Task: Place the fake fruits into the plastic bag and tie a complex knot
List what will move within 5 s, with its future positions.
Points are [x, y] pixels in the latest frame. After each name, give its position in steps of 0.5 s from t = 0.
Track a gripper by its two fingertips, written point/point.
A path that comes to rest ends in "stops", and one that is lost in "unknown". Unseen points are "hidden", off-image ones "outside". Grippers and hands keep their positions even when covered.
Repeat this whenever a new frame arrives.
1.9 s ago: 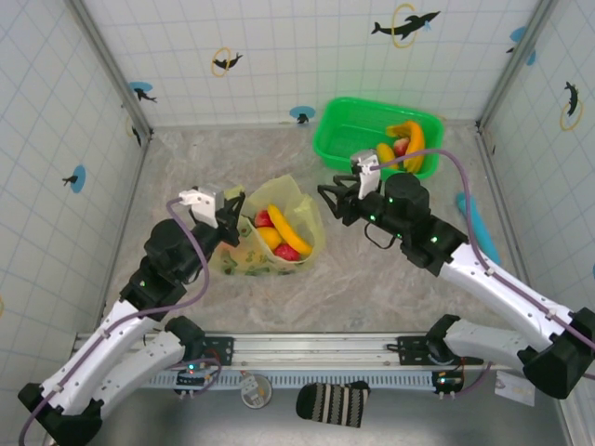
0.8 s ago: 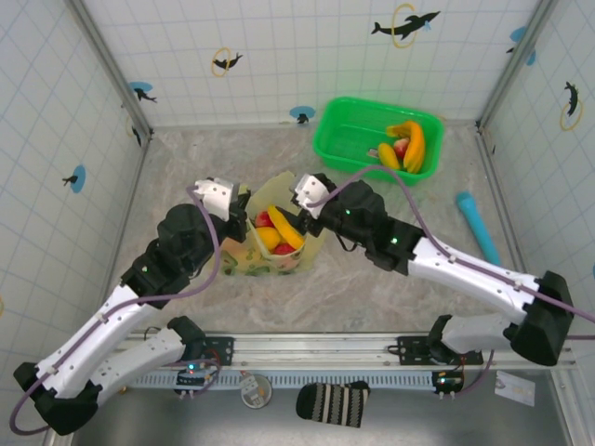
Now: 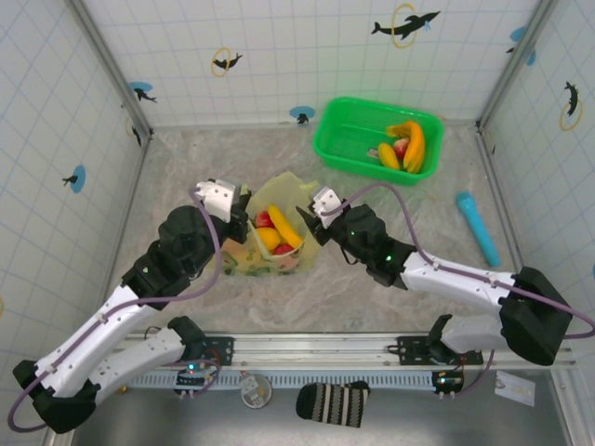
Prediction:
yellow-green avocado-print plastic bag: [272, 228] [275, 231] [290, 229] [305, 227] [311, 226] [311, 227] [316, 227] stops
yellow fake banana: [284, 229] [284, 229] [307, 233] [330, 237] [340, 239] [341, 240] [344, 243] stops
red fake apple: [264, 221] [269, 222] [288, 224] [308, 226] [317, 227] stops
red-pink fake fruit: [284, 254] [289, 256] [308, 257] [327, 259] [335, 260] stops
orange-yellow fake mango: [268, 239] [271, 242] [289, 245] [307, 249] [315, 251] [315, 251] [312, 249] stops
robot's left gripper: [249, 193]/[249, 193] [252, 191]/[253, 191] [272, 171]/[272, 171] [282, 168]/[282, 168] [284, 180]/[284, 181] [289, 181]/[289, 181] [293, 186]/[293, 186] [272, 177]/[294, 203] [281, 187]/[289, 198] [293, 192]/[293, 193] [290, 193]/[290, 193]
robot's right gripper: [298, 208]/[312, 195] [314, 186]/[314, 186] [345, 172]/[345, 172] [371, 173]/[372, 172] [342, 187]/[361, 166] [289, 218]/[306, 184] [276, 205]/[287, 180] [278, 195]/[278, 194] [278, 209]/[279, 194] [292, 212]/[296, 191] [299, 212]/[304, 193]

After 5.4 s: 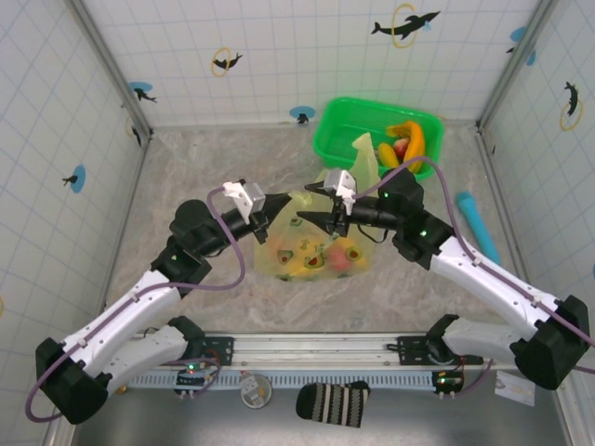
yellow-green avocado-print plastic bag: [318, 224] [321, 223] [327, 221] [330, 219] [330, 221] [329, 225] [334, 225] [336, 226] stops
red fake apple: [320, 230] [320, 230] [322, 232] [323, 233] [323, 233] [323, 233] [329, 236] stops
red-pink fake fruit: [338, 257] [339, 258] [341, 262] [343, 264] [343, 265] [343, 264] [348, 268] stops
orange-yellow fake mango: [310, 249] [311, 249] [314, 251] [317, 253] [318, 253] [318, 253] [325, 254] stops
robot's left gripper: [291, 195]/[291, 196] [291, 198]/[292, 198] [276, 171]/[294, 195] [279, 167]/[296, 188] [304, 188]/[311, 206] [309, 185]/[312, 199] [321, 192]/[321, 192] [316, 201]/[316, 201] [318, 210]/[318, 210] [322, 210]/[323, 217] [322, 212]/[322, 212]
robot's right gripper: [298, 213]/[306, 189] [305, 190]/[305, 190] [291, 153]/[292, 153] [290, 164]/[290, 164] [295, 169]/[295, 169] [303, 176]/[303, 176] [298, 163]/[298, 163] [314, 174]/[314, 174] [339, 184]/[339, 184] [341, 185]/[341, 185] [339, 187]/[342, 180]

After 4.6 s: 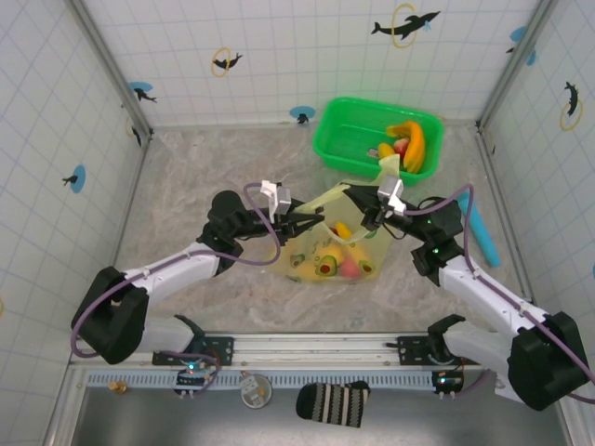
yellow-green avocado-print plastic bag: [337, 229] [338, 229] [331, 228] [325, 227] [323, 227] [314, 224] [308, 215] [307, 213] [307, 217] stops
yellow fake banana: [353, 248] [354, 248] [351, 248] [344, 249] [339, 249] [328, 247] [324, 241] [329, 236] stops
red fake apple: [331, 236] [331, 237] [329, 237] [325, 238] [321, 238] [312, 236] [307, 230] [308, 226] stops
red-pink fake fruit: [349, 269] [350, 269] [347, 268] [342, 266] [338, 266] [327, 263] [324, 253] [328, 250] [327, 254] stops
orange-yellow fake mango: [329, 255] [329, 255] [326, 255] [321, 256] [316, 256] [304, 252] [301, 247] stops
robot's left gripper: [322, 211]/[323, 218] [320, 209]/[320, 209] [303, 205]/[303, 205] [288, 196]/[288, 196] [292, 202]/[292, 202] [280, 191]/[280, 191] [276, 186]/[276, 186] [283, 187]/[283, 187] [282, 187]/[282, 187] [280, 190]/[280, 190] [280, 195]/[280, 195]
robot's right gripper: [341, 185]/[341, 185] [336, 187]/[346, 167] [362, 191]/[386, 157] [378, 182]/[404, 157] [364, 181]/[375, 151] [357, 181]/[357, 160] [344, 167]/[344, 167] [344, 143]/[344, 143] [330, 203]/[352, 184] [370, 185]/[382, 163] [357, 188]/[361, 167]

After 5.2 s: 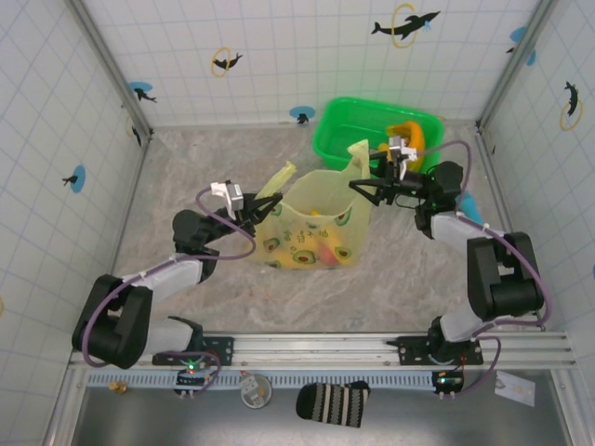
yellow-green avocado-print plastic bag: [311, 218] [309, 219] [314, 219] [315, 223] [315, 224] [315, 224] [314, 225] [313, 227] [314, 230] stops
yellow fake banana: [331, 236] [333, 235] [341, 237] [347, 236] [348, 237] [348, 237] [348, 238] stops
red fake apple: [310, 226] [312, 224] [319, 222] [324, 221] stops
red-pink fake fruit: [327, 255] [329, 255] [335, 256] [338, 254] stops
orange-yellow fake mango: [304, 245] [307, 245] [314, 242] [317, 241] stops
robot's left gripper: [281, 196]/[281, 196] [282, 195]/[282, 195] [301, 184]/[302, 184] [311, 188]/[311, 188] [319, 188]/[325, 197] [319, 182]/[328, 194] [323, 185]/[326, 190] [325, 191]/[325, 191] [322, 195]/[324, 198] [323, 202]/[325, 207] [320, 203]/[322, 209]
robot's right gripper: [350, 181]/[353, 161] [332, 173]/[332, 173] [327, 177]/[327, 177] [327, 190]/[327, 190] [320, 188]/[320, 188] [316, 192]/[316, 192] [312, 193]/[312, 193] [311, 201]/[324, 186] [339, 194]/[356, 176] [328, 173]/[336, 163] [353, 175]/[353, 175]

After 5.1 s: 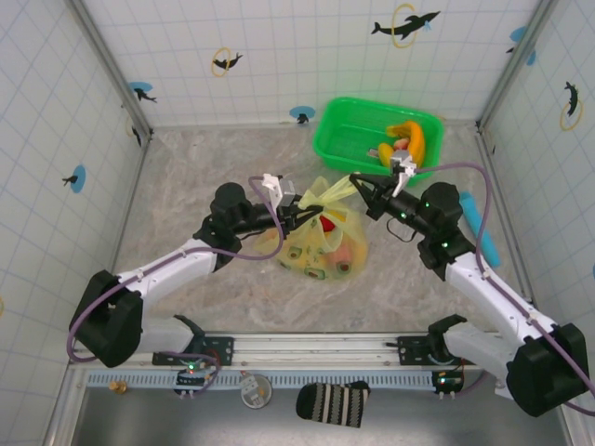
robot's right gripper: [352, 176]/[352, 176] [333, 177]/[333, 177] [341, 193]/[341, 193] [322, 217]/[322, 217] [326, 209]/[326, 208] [327, 207]/[327, 207] [319, 215]/[319, 215] [313, 222]/[316, 218] [323, 208]/[335, 189] [323, 215]/[329, 208] [313, 215]/[313, 215]

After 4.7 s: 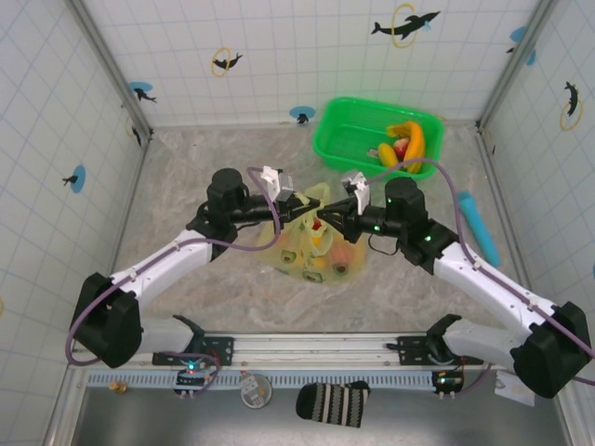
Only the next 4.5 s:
robot's left gripper: [318, 204]/[318, 204] [317, 195]/[320, 206] [319, 205]/[319, 205] [319, 206]/[319, 206] [318, 208]/[318, 208] [319, 211]/[319, 212] [320, 211]/[320, 211] [316, 204]/[316, 204] [312, 196]/[316, 205] [299, 190]/[308, 213]
robot's right gripper: [318, 213]/[320, 211] [308, 221]/[308, 221] [310, 220]/[313, 216] [329, 217]/[337, 195] [322, 223]/[325, 203] [311, 225]/[314, 206] [305, 216]/[305, 216] [312, 205]/[312, 205] [316, 200]/[316, 200] [319, 206]/[319, 206]

